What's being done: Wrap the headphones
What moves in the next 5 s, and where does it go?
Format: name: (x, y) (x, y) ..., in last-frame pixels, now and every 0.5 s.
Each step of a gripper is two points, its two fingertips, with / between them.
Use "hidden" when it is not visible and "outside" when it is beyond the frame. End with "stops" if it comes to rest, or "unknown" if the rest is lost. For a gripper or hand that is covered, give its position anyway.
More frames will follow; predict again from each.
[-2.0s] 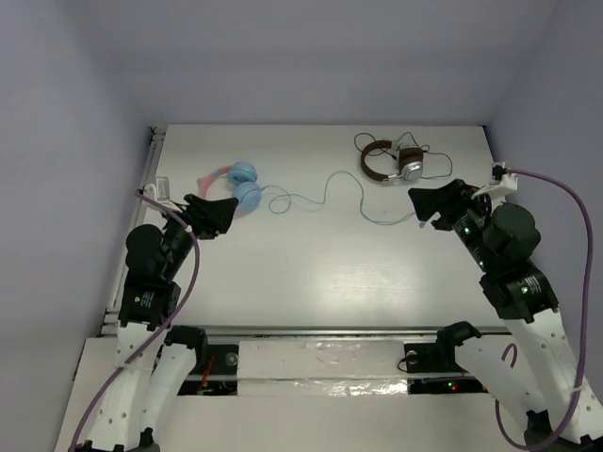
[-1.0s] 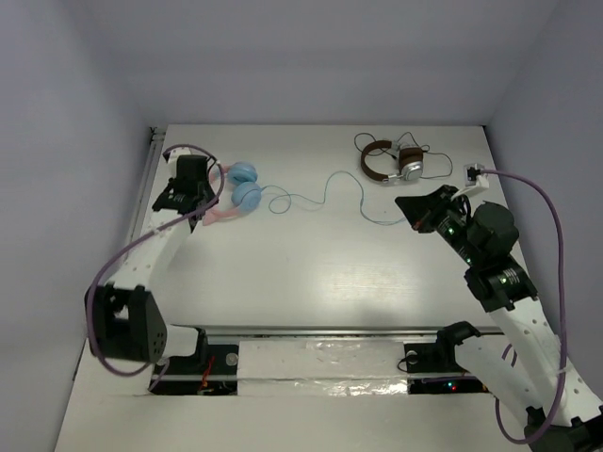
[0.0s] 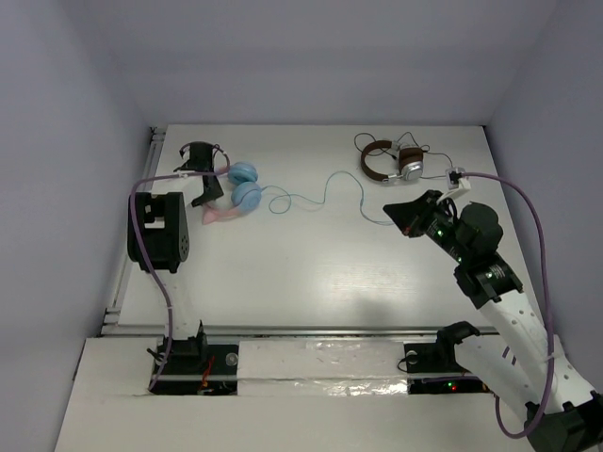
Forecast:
pink and blue cat-ear headphones: (236, 191) (247, 179) (272, 152) (279, 158) (282, 148) (281, 134) (279, 127) (266, 114) (237, 125) (249, 137) (266, 146)
robot's left gripper: (203, 202)/(212, 199) (213, 193)/(214, 193) (236, 155)/(237, 155) (244, 162)/(245, 161) (245, 146)/(247, 146) (245, 128)/(246, 127) (249, 124)/(250, 124) (238, 120)/(239, 119) (192, 141)/(194, 140) (208, 146)/(209, 145) (223, 148)/(224, 147)
robot's right gripper: (386, 205)/(386, 205) (379, 202)/(379, 202) (351, 211)/(366, 204) (336, 212)/(351, 197) (331, 208)/(346, 194) (322, 205)/(339, 194) (322, 197)/(332, 192) (328, 215)/(328, 215) (366, 197)/(385, 198) (333, 199)/(358, 184) (308, 204)/(331, 188)

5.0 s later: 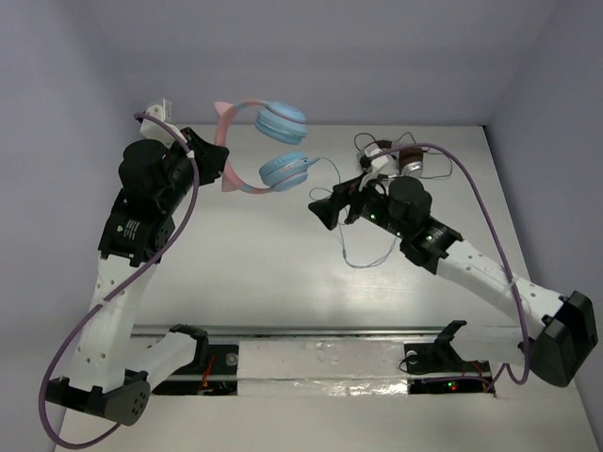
pink and blue cat-ear headphones: (267, 147) (264, 126) (250, 142) (300, 217) (322, 257) (332, 267) (334, 258) (334, 237) (336, 220) (343, 205) (347, 198)
robot's left gripper: (223, 149)/(224, 148) (218, 129)/(220, 128) (208, 145)/(210, 145) (248, 202)/(250, 203) (290, 233)/(292, 234) (297, 242)/(299, 243) (301, 233)/(302, 234) (295, 220)/(297, 221) (294, 203)/(295, 204) (301, 190)/(302, 190) (304, 178)/(306, 179)
robot's right gripper: (310, 203)/(334, 186) (320, 216)/(320, 216) (348, 219)/(348, 219) (344, 172)/(344, 172) (324, 173)/(324, 173) (351, 177)/(351, 177) (362, 197)/(362, 197) (348, 222)/(348, 222) (336, 227)/(336, 227) (329, 226)/(348, 218) (330, 223)/(353, 217)

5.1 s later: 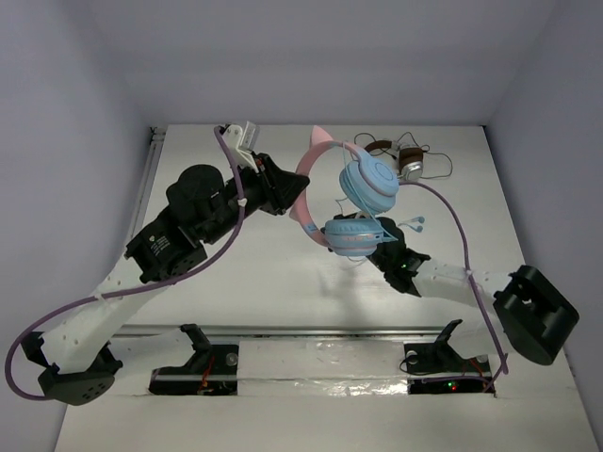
pink and blue cat-ear headphones: (348, 197) (343, 180) (302, 161) (288, 184) (305, 236) (327, 289) (324, 296) (325, 294) (332, 275) (338, 245) (343, 227)
robot's left gripper: (304, 177)/(306, 177) (294, 164)/(295, 165) (251, 163)/(253, 162) (239, 191)/(241, 191) (264, 234)/(266, 234) (283, 273)/(284, 273) (286, 280)/(288, 281) (281, 277)/(283, 277) (289, 254)/(290, 255) (292, 222)/(294, 222) (290, 203)/(291, 203)
robot's right gripper: (324, 226)/(346, 220) (324, 234)/(324, 234) (319, 269)/(319, 269) (319, 280)/(319, 280) (326, 272)/(326, 272) (354, 266)/(354, 266) (365, 247)/(365, 247) (362, 231)/(368, 230) (333, 240)/(345, 233) (332, 244)/(348, 237) (323, 252)/(334, 245)

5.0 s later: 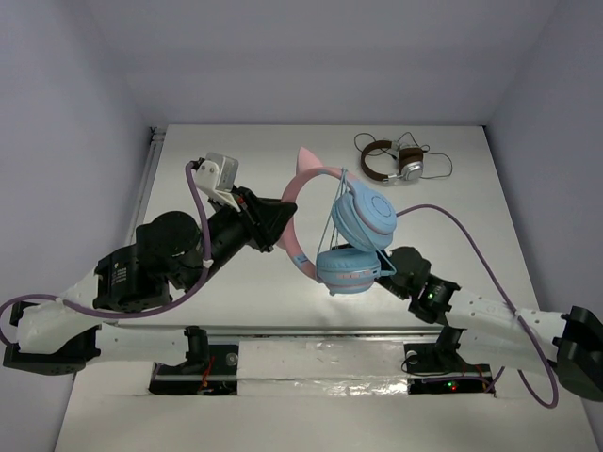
pink and blue cat-ear headphones: (343, 227) (340, 215) (342, 210) (349, 204) (340, 173) (313, 163) (312, 205) (322, 264) (328, 277) (330, 287) (334, 283)
robot's left gripper: (290, 203)/(291, 203) (284, 195)/(286, 195) (284, 188)/(286, 189) (293, 191)/(295, 191) (284, 155)/(286, 155) (251, 152)/(252, 151) (260, 210)/(262, 210) (284, 254)/(286, 254) (291, 269)/(292, 269) (289, 276)/(291, 277) (294, 275)/(296, 275)
robot's right gripper: (323, 252)/(334, 245) (343, 243)/(345, 242) (323, 254)/(340, 245) (323, 242)/(323, 242) (317, 265)/(317, 265) (310, 295)/(310, 295) (308, 298)/(308, 298) (323, 277)/(323, 277) (340, 254)/(340, 254) (341, 252)/(341, 252) (346, 236)/(346, 236)

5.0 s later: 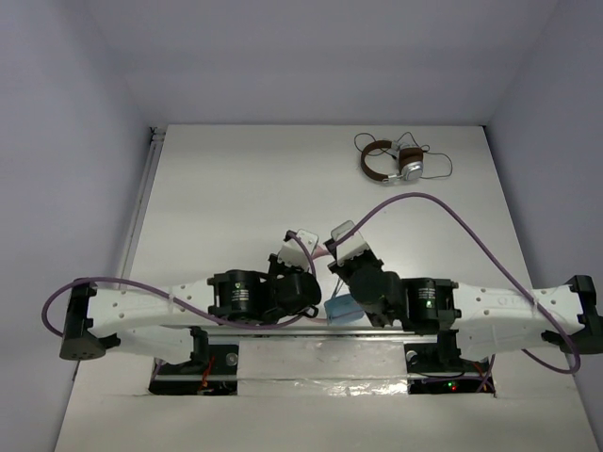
pink and blue cat-ear headphones: (334, 283) (330, 275) (347, 272) (347, 286) (345, 302) (341, 316) (332, 277) (332, 251) (341, 267) (349, 284) (340, 260)
robot's left gripper: (294, 275)/(296, 275) (291, 269)/(292, 270) (304, 268)/(306, 270) (305, 278)/(308, 279) (314, 282)/(317, 284) (309, 286)/(311, 288) (297, 248)/(299, 249) (298, 228)/(300, 229) (301, 244)/(304, 245) (314, 266)/(316, 267) (309, 244)/(311, 245)
robot's right gripper: (346, 236)/(346, 236) (355, 228)/(355, 228) (375, 213)/(375, 213) (379, 214)/(379, 214) (362, 207)/(373, 205) (355, 241)/(375, 235) (352, 274)/(373, 261) (382, 241)/(386, 239) (390, 236)/(396, 234) (389, 237)/(398, 234) (363, 240)/(373, 237)

